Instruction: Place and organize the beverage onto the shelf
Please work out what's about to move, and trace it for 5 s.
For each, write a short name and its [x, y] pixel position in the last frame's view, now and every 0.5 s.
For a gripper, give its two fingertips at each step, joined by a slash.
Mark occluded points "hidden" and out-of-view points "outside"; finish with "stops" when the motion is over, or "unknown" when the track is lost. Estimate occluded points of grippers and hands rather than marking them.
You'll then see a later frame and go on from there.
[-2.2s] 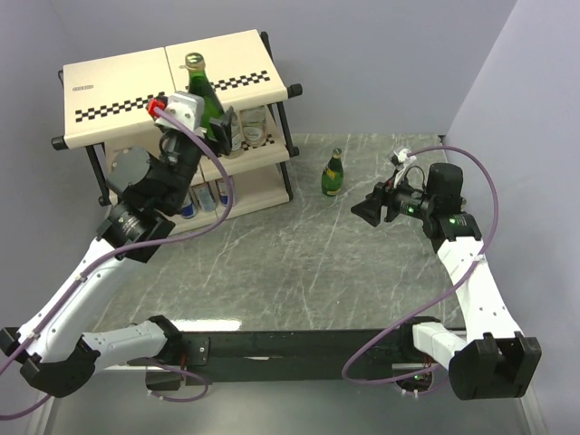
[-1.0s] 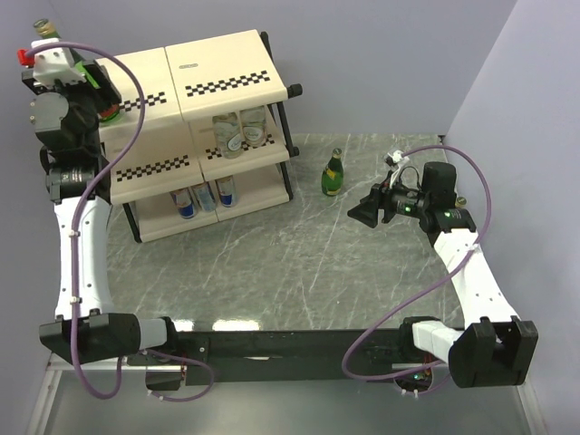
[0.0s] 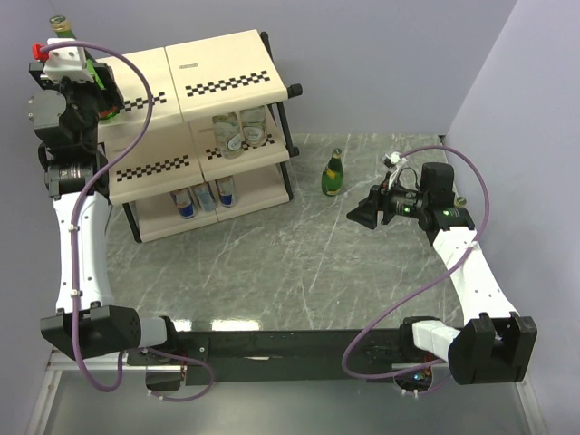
robot's left gripper: [71, 67]/[108, 67] [71, 66]/[110, 67] [55, 58]/[107, 57] [29, 66]/[86, 60] [128, 165]/[164, 167] [174, 216]/[202, 223] [175, 221]/[203, 229] [176, 222]/[204, 229] [178, 220]/[205, 228] stops
robot's right gripper: [347, 214]/[358, 204] [347, 214]/[358, 204] [347, 214]/[358, 204] [348, 215]/[359, 204] [351, 215]/[364, 201] [339, 180]/[353, 166] [328, 163]/[347, 153] [326, 154]/[340, 150] [328, 153]/[336, 151] [328, 161]/[339, 158] [327, 160]/[339, 157]

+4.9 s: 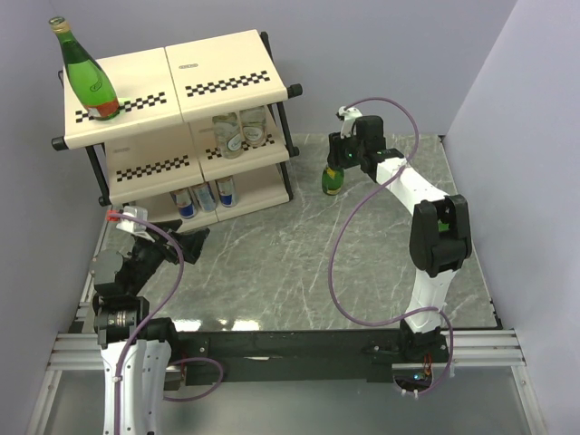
green glass bottle with yellow label: [333, 175] [333, 175] [335, 177] [341, 182] [346, 189] [351, 204] [350, 217] [348, 217] [347, 217] [346, 218] [336, 227]
robot's left gripper: [181, 221]/[207, 228] [182, 221]/[207, 228] [183, 221]/[208, 229] [185, 221]/[210, 229] [237, 229]/[257, 241] [300, 214]/[322, 232] [337, 201]/[358, 222] [345, 206]/[366, 228] [347, 203]/[367, 225] [348, 205]/[364, 223] [335, 217]/[351, 234]
robot's right gripper: [327, 161]/[339, 157] [327, 159]/[339, 155] [327, 153]/[338, 150] [329, 153]/[337, 150] [341, 163]/[349, 160] [347, 182]/[355, 178] [344, 194]/[352, 190] [343, 190]/[351, 186] [342, 189]/[350, 186] [342, 188]/[350, 185] [332, 183]/[350, 175]

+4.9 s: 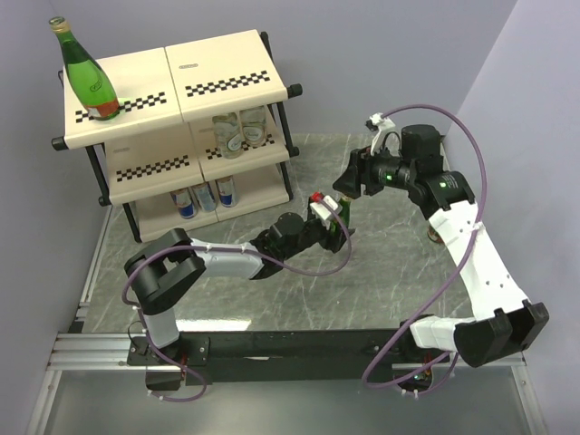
green glass bottle with yellow label: [338, 225] [323, 233] [304, 213] [253, 138] [211, 99] [172, 72] [149, 65] [143, 66] stops
robot's left gripper: [339, 212]/[354, 229] [324, 226]/[339, 243] [299, 202]/[319, 220] [248, 128]/[278, 140] [188, 80]/[224, 85] [154, 63]/[189, 64] [132, 65]/[165, 63] [125, 64]/[157, 61] [128, 64]/[160, 62] [117, 54]/[161, 50] [105, 43]/[152, 40]
robot's right gripper: [334, 185]/[349, 178] [346, 179]/[367, 169] [360, 194]/[379, 188] [358, 197]/[375, 189] [356, 198]/[372, 190] stops

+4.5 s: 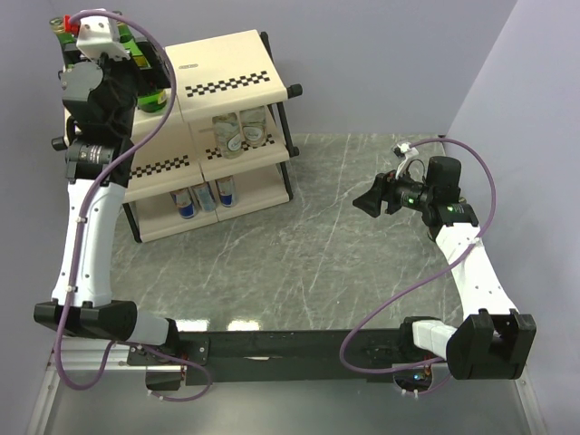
green glass bottle with red and yellow labels: [446, 223] [446, 223] [446, 223] [446, 223] [446, 223] [446, 223] [446, 223] [446, 223] [447, 221] [446, 224] [410, 223]
robot's left gripper: [117, 54]/[161, 50] [105, 43]/[152, 40] [88, 78]/[138, 78] [171, 183]/[203, 190] [190, 215]/[217, 222] [191, 215]/[218, 223] [193, 216]/[220, 224] [195, 216]/[221, 225] [196, 217]/[222, 226] [198, 217]/[223, 227] [235, 224]/[256, 239]
robot's right gripper: [354, 201]/[369, 193] [354, 201]/[369, 193] [358, 204]/[374, 194] [385, 202]/[407, 190] [434, 207]/[463, 205] [454, 204]/[483, 207] [450, 201]/[472, 204] [448, 203]/[462, 205] [449, 201]/[463, 203] [450, 202]/[460, 203] [422, 199]/[431, 198]

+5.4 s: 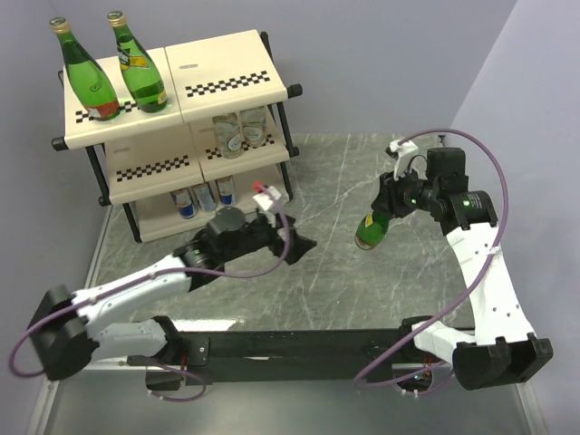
green glass bottle with red and yellow labels: [375, 225] [370, 228] [365, 232] [362, 234] [361, 234] [361, 233] [361, 233] [360, 232] [360, 232] [359, 234] [352, 237]
robot's left gripper: [295, 221]/[315, 242] [347, 217]/[367, 241] [355, 218]/[376, 243] [358, 213]/[379, 238] [356, 216]/[376, 240] [356, 217]/[377, 241] [357, 217]/[377, 242] [358, 214]/[378, 238] stops
robot's right gripper: [373, 205]/[381, 201] [361, 212]/[369, 207] [360, 211]/[368, 207] [359, 210]/[367, 206] [359, 206]/[367, 202] stops

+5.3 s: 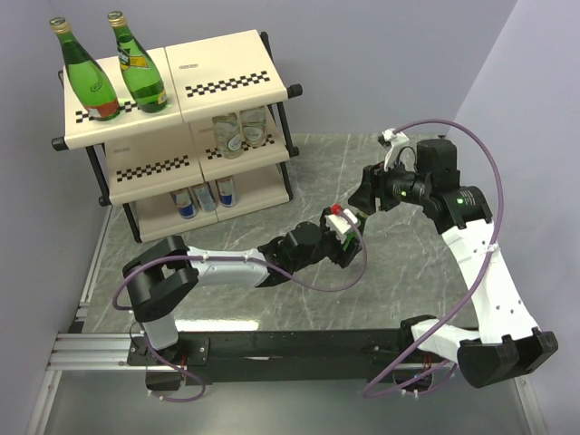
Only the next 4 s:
green glass bottle with red and yellow labels: [347, 239] [337, 244] [305, 184] [268, 123] [238, 80] [208, 61] [196, 57] stops
robot's left gripper: [348, 226]/[363, 245] [335, 233]/[350, 251] [303, 206]/[323, 222] [260, 123]/[289, 134] [222, 75]/[256, 81] [189, 58]/[222, 60] [177, 59]/[209, 59] [181, 59]/[213, 58] [175, 53]/[217, 49]
robot's right gripper: [349, 200]/[365, 192] [357, 194]/[376, 185] [371, 209]/[387, 205] stops

